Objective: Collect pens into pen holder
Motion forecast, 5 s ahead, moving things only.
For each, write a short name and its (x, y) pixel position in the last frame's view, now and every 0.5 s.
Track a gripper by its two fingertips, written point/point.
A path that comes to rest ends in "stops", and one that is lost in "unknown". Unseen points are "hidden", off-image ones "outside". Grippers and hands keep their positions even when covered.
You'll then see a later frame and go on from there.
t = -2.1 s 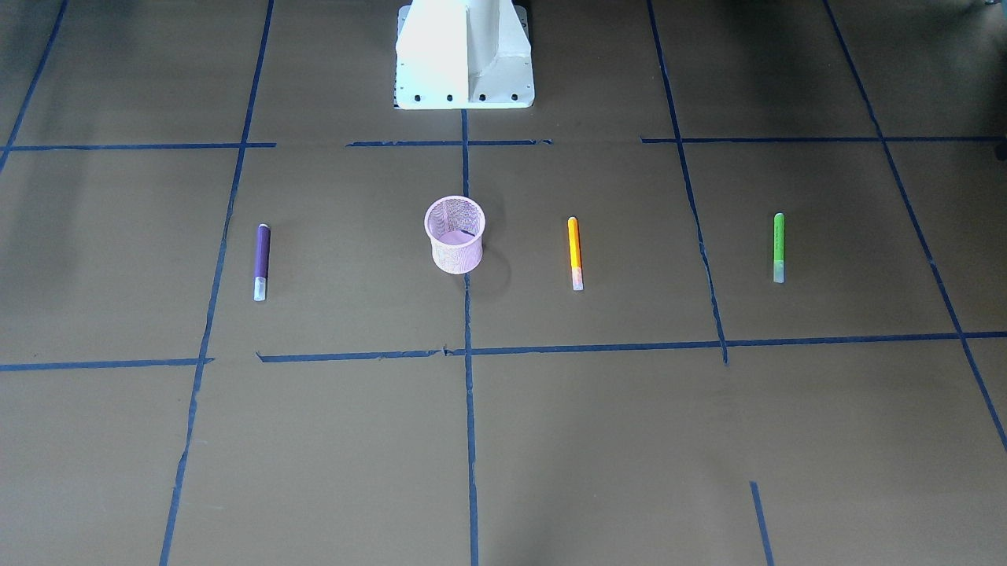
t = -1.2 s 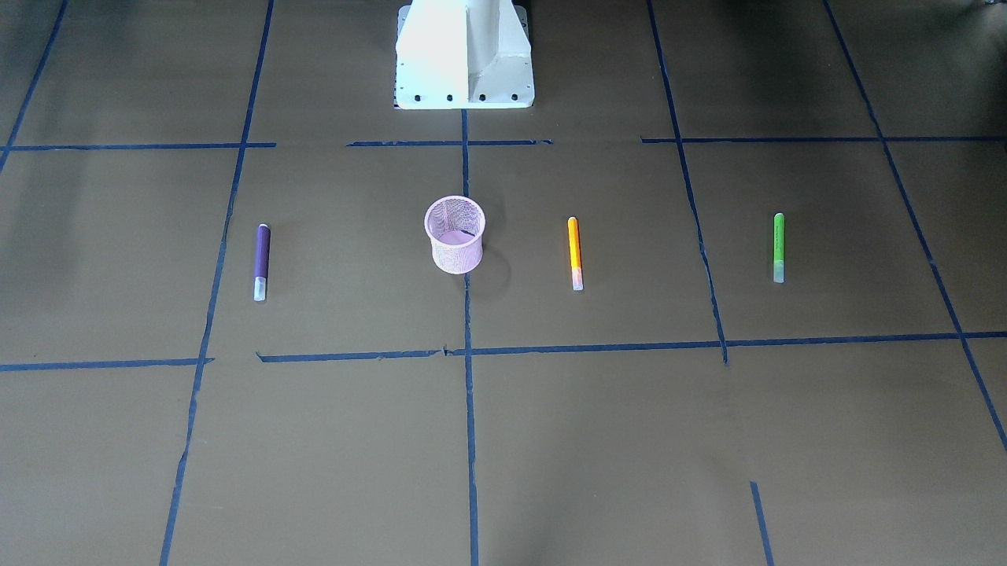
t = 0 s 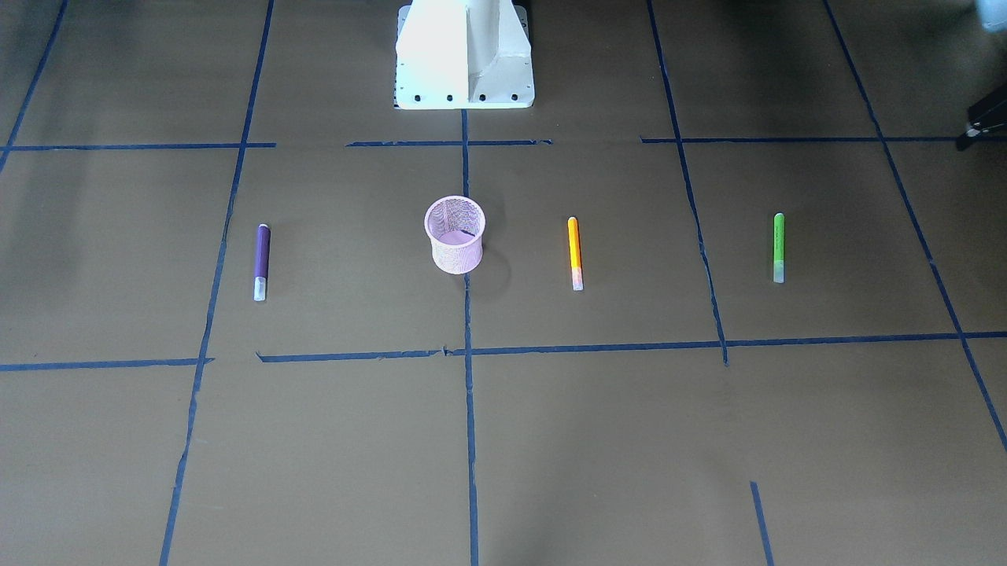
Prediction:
green highlighter pen: (779, 248) (779, 248) (779, 248) (779, 248) (779, 248) (779, 248) (779, 248) (779, 248) (780, 248) (780, 248) (733, 241)
robot's left gripper: outside/(960, 146) (936, 201)/(881, 182) (866, 242)/(812, 223) (818, 255)/(769, 239) (807, 257)/(768, 244) (799, 257)/(764, 245) (796, 256)/(762, 244) (793, 255)/(763, 245) (791, 255)/(765, 246) (781, 252)/(773, 250) (757, 253)/(748, 249)

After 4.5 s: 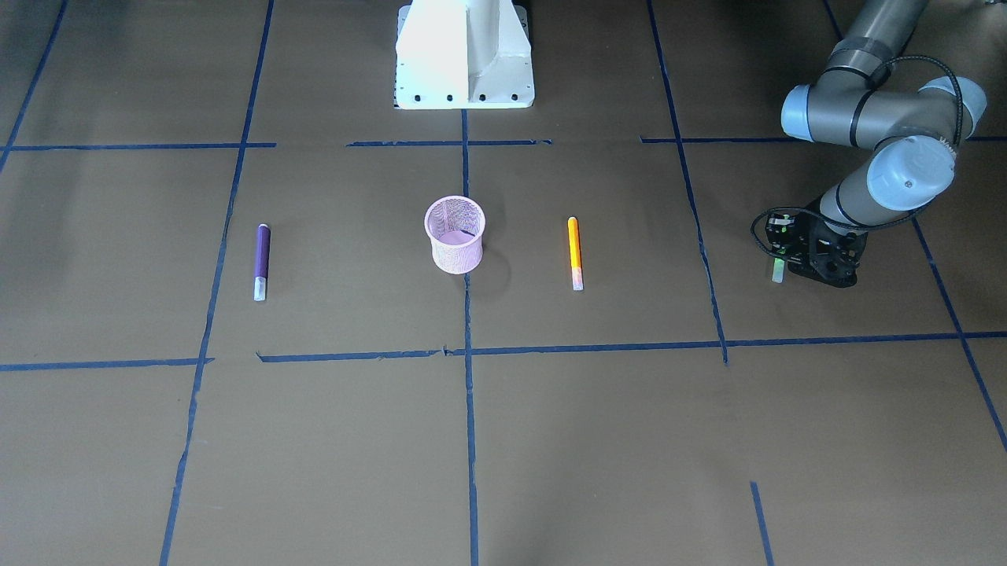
green highlighter pen: (780, 248) (733, 241) (672, 231) (572, 215) (507, 204) (472, 198) (460, 219) (456, 236) stops
robot's left gripper: (781, 252)/(773, 250) (757, 253)/(747, 249) (669, 237)/(659, 232) (557, 221)/(547, 216) (493, 213)/(483, 209) (468, 209)/(457, 205) (458, 216)/(447, 212) (474, 214)/(428, 198) (478, 206)/(419, 183) (524, 220)/(465, 202) (595, 197)/(534, 185)

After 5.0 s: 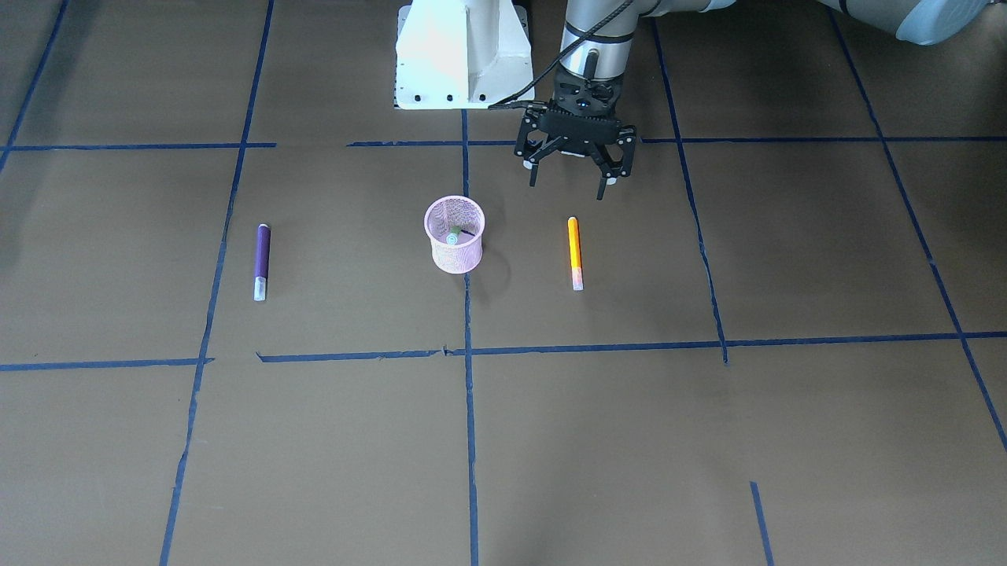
yellow highlighter pen: hidden hidden hidden hidden hidden hidden hidden hidden (274, 240) (332, 221) (389, 201)
robot's left gripper: (596, 197)/(535, 184) (617, 195)/(557, 185) (645, 191)/(584, 180) (651, 188)/(590, 178) (652, 187)/(590, 177) (654, 180)/(592, 170) (661, 177)/(599, 167) stops
robot's right gripper: outside outside outside outside outside outside outside (114, 256)/(103, 259) (283, 240)/(273, 245) (400, 213)/(390, 218) (442, 190)/(431, 194)

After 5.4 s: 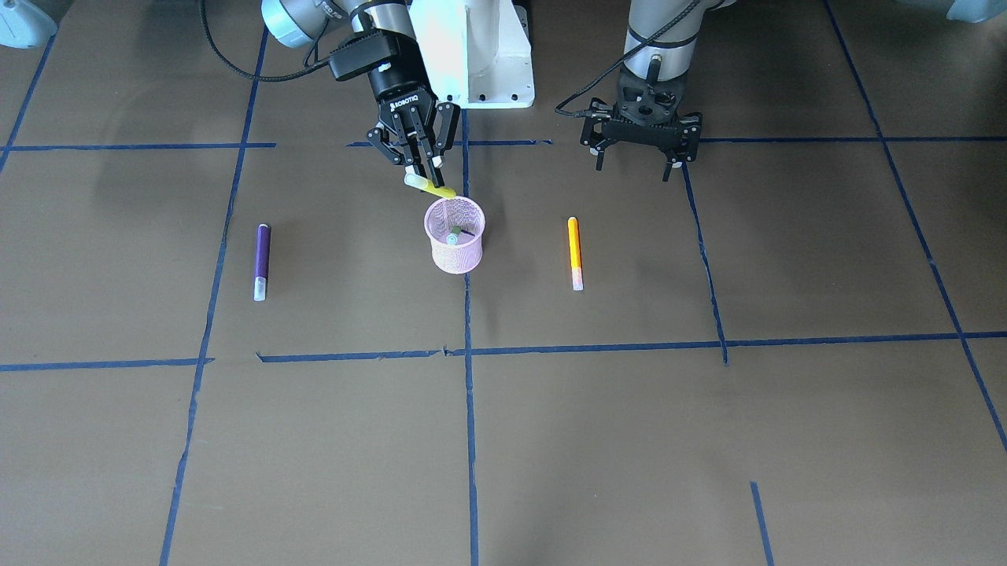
yellow highlighter pen: (431, 187) (436, 204) (440, 220) stops
robot's left gripper: (661, 177)/(601, 168) (660, 176)/(599, 166) (659, 176)/(599, 166) (658, 181)/(598, 172) (640, 191)/(584, 183) (621, 221)/(568, 216) (615, 238)/(565, 235) (604, 249)/(558, 245) (596, 254)/(558, 251) (588, 262)/(554, 259) (578, 264)/(563, 262)
robot's right gripper: (441, 188)/(430, 191) (442, 199)/(432, 202) (450, 203)/(432, 208) (464, 184)/(410, 200) (448, 173)/(392, 192) (401, 186)/(344, 202) (337, 214)/(275, 223) (252, 213)/(184, 223) (210, 207)/(141, 217) (178, 199)/(109, 211) (175, 199)/(105, 211)

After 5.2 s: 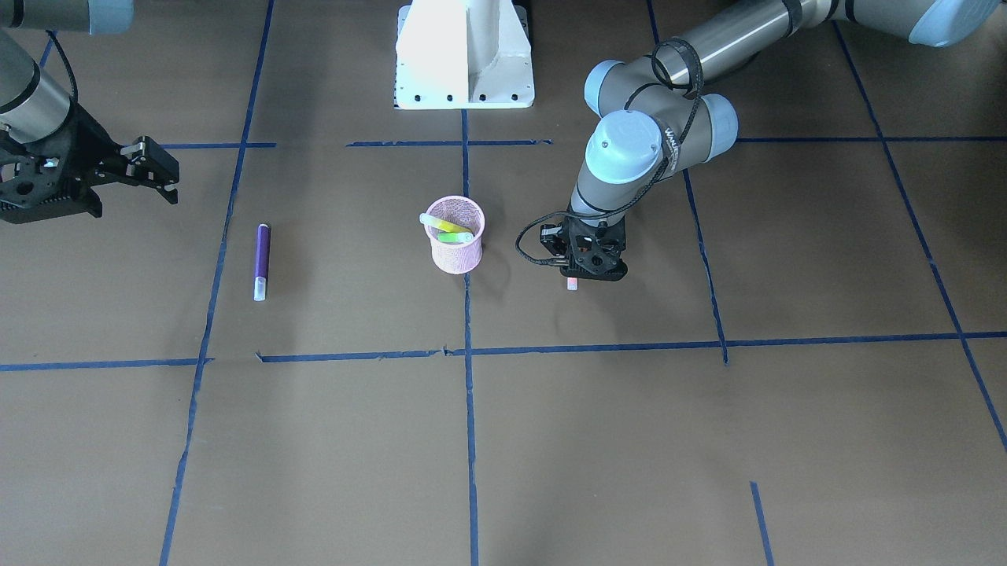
orange highlighter pen: (571, 253) (542, 236) (516, 221) (498, 214) (480, 206) (468, 213) (462, 233) stops
robot's left gripper: (575, 263)/(565, 262) (552, 256)/(542, 254) (516, 225)/(505, 222) (471, 199)/(460, 195) (474, 204)/(463, 201) (478, 216)/(467, 213) (488, 219)/(461, 212) (502, 212)/(445, 195) (498, 193)/(440, 168) (578, 228)/(521, 211) (665, 206)/(604, 196)
robot's right gripper: (174, 199)/(104, 212) (172, 199)/(102, 212) (172, 203)/(102, 215) (173, 205)/(104, 217) (173, 204)/(103, 216) (173, 203)/(103, 216) (174, 204)/(104, 216) (177, 206)/(107, 218) (214, 231)/(148, 242) (251, 241)/(190, 249) (291, 270)/(234, 273)

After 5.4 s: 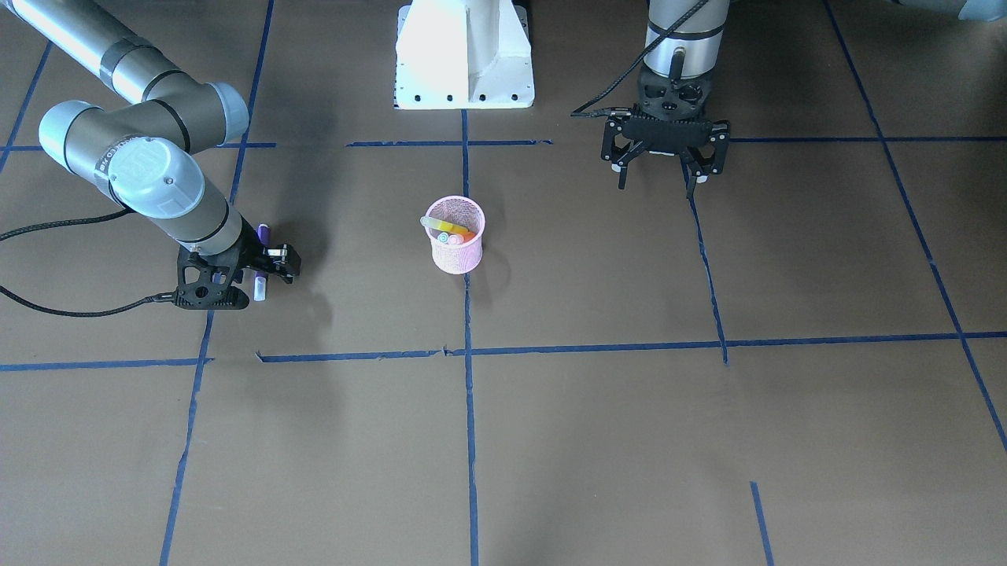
purple highlighter pen: (261, 261) (261, 261) (261, 261) (261, 261) (265, 259) (284, 246) (304, 234) (359, 219) (422, 203) (435, 198) (444, 195)
robot's left gripper: (685, 195)/(623, 186) (687, 195)/(626, 187) (687, 195)/(626, 186) (688, 194)/(626, 186) (687, 194)/(626, 186) (687, 194)/(626, 186) (694, 196)/(634, 187) (732, 202)/(672, 191) (767, 205)/(708, 191) stops
robot's right gripper: (293, 278)/(242, 278) (283, 280)/(246, 279) (279, 276)/(245, 276) (282, 273)/(250, 272) (281, 270)/(253, 270) (274, 268)/(264, 268) (300, 247)/(290, 247) (381, 214)/(370, 214) (430, 207)/(420, 208) (442, 193)/(431, 195) (456, 201)/(444, 202)

